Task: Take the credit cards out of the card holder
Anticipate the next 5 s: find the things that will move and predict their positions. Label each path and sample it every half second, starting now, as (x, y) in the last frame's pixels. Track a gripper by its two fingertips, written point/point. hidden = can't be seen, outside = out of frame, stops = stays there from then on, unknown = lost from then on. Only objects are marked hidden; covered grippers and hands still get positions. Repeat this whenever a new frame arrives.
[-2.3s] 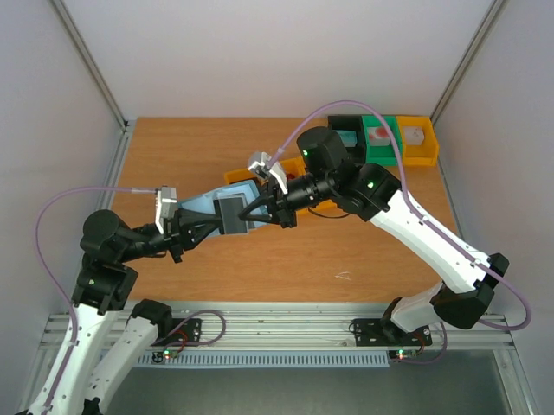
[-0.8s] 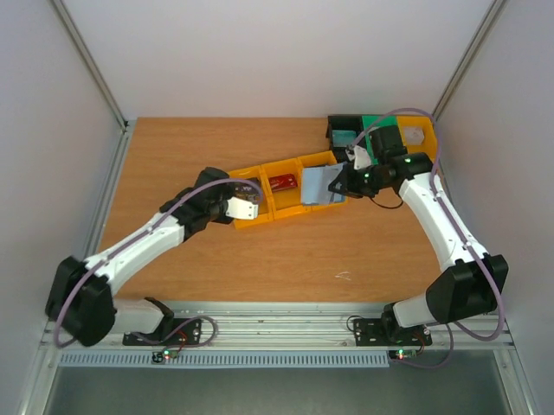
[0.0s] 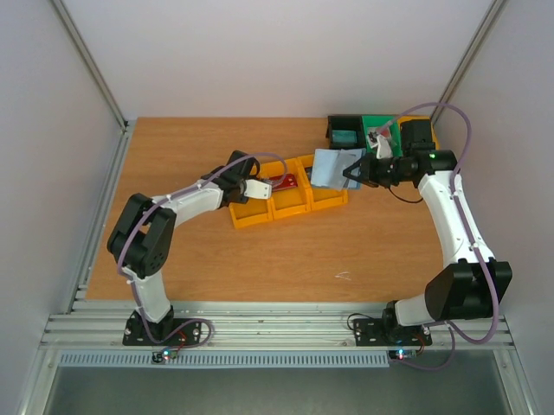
blue card holder: (337, 169) (335, 169) (324, 172) (293, 189) (267, 211) (258, 222) (247, 202) (235, 183) stops
robot's left gripper: (243, 181)/(243, 181) (242, 170)/(241, 189) (254, 157)/(263, 179) (249, 183)/(260, 210) (248, 204)/(252, 232) (247, 220)/(247, 220) (234, 190)/(235, 190) (223, 186)/(223, 186) stops
robot's right gripper: (344, 174)/(345, 174) (343, 174)/(343, 174) (341, 174)/(342, 173) (303, 196)/(303, 195) (277, 226)/(277, 224) (290, 233)/(292, 215) (283, 228)/(291, 205) (236, 221)/(247, 197) (233, 201)/(239, 192) (230, 209)/(239, 191) (224, 204)/(232, 190)

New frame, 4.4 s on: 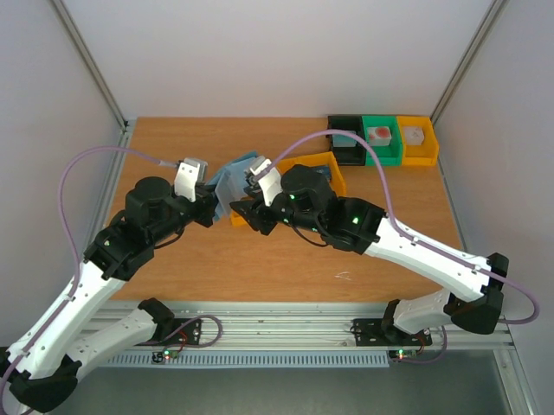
blue card holder: (235, 182) (232, 182) (237, 184) (239, 185) (235, 184) (233, 184) (233, 185) (238, 189) (245, 201) (243, 217) (247, 218)
robot's left gripper: (223, 187)/(223, 187) (223, 185)/(223, 186) (226, 188)/(227, 188) (227, 188)/(227, 188) (225, 187)/(225, 187) (225, 189)/(225, 189) (224, 188)/(224, 188) (229, 191)/(229, 191) (239, 203)/(239, 203) (244, 207)/(246, 209) (245, 208)/(245, 209)
robot's right gripper: (233, 209)/(242, 191) (222, 207)/(230, 191) (233, 200)/(243, 183) (249, 201)/(260, 181) (237, 212)/(247, 192) (222, 217)/(233, 195) (233, 202)/(239, 192) (243, 208)/(250, 193) (256, 207)/(256, 207) (249, 223)/(249, 223) (272, 228)/(279, 196)

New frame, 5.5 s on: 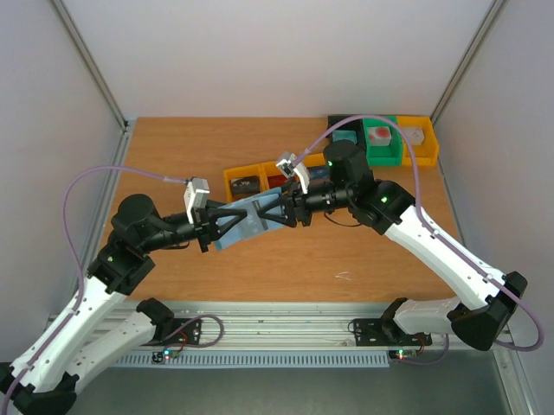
blue card holder: (249, 218) (249, 218) (248, 213) (288, 179) (265, 201) (257, 212) (252, 214) (251, 214) (253, 216) (272, 214) (304, 217)
black credit card: (251, 218) (252, 218) (251, 213) (292, 180) (267, 202) (256, 215) (251, 218) (253, 217) (254, 219) (252, 219) (244, 217)
robot's left gripper: (245, 212)/(245, 212) (245, 211)/(245, 211) (234, 195)/(244, 206) (199, 182)/(216, 190) (246, 205)/(251, 215) (246, 214)/(250, 223) (249, 225)/(249, 225) (244, 220)/(245, 225) (243, 221)/(243, 221) (241, 220)/(241, 220) (235, 219)/(235, 219)
robot's right gripper: (261, 217)/(262, 202) (259, 215)/(259, 211) (259, 209)/(260, 208) (294, 181)/(295, 180) (266, 202)/(267, 200) (263, 215)/(264, 213) (257, 222)/(257, 212) (259, 222)/(259, 221) (263, 225)/(262, 222) (285, 214)/(285, 213) (303, 230)/(304, 230)

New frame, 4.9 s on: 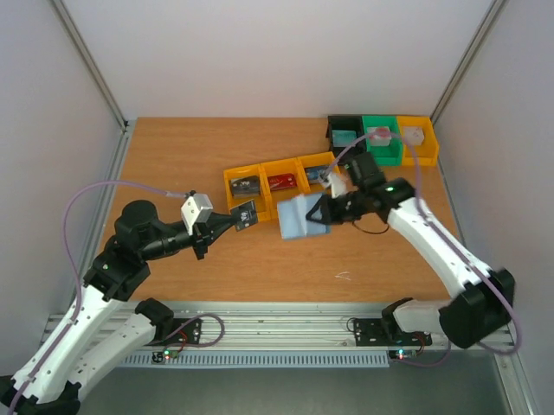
blue card holder: (304, 215) (303, 229) (302, 243) (301, 254) stops
black credit card: (244, 215) (247, 228) (249, 240) (253, 246) (265, 218) (277, 191) (268, 182) (252, 179) hidden hidden hidden
robot's left gripper: (235, 219)/(235, 219) (237, 226)/(237, 226) (242, 249)/(242, 249) (242, 251)/(242, 251) (233, 210)/(243, 232) (271, 188)/(276, 213) (279, 183)/(279, 184) (257, 185)/(257, 185) (245, 192)/(245, 192) (247, 179)/(247, 179) (249, 169)/(250, 184)
robot's right gripper: (306, 220)/(307, 220) (310, 237)/(335, 234) (280, 237)/(283, 204) (256, 243)/(256, 243) (285, 201)/(285, 201) (295, 180)/(295, 180) (291, 182)/(291, 182) (302, 165)/(329, 176) (335, 154)/(366, 157) (344, 144)/(371, 149) (344, 138)/(371, 141)

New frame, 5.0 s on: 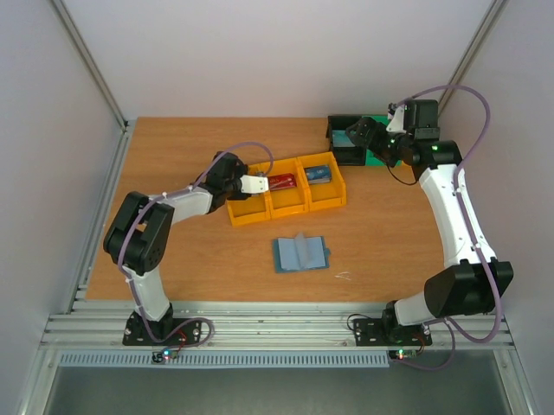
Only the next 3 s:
robot's left gripper: (249, 168)/(250, 184) (246, 152)/(252, 178) (167, 145)/(201, 154) (142, 208)/(174, 202) (154, 190)/(184, 187) (162, 189)/(192, 188) (162, 188)/(192, 187)
robot's right gripper: (344, 138)/(371, 141) (345, 139)/(373, 140) (397, 159)/(435, 160) (377, 207)/(409, 204) (364, 205)/(394, 199) (362, 195)/(391, 187) (362, 195)/(390, 187)

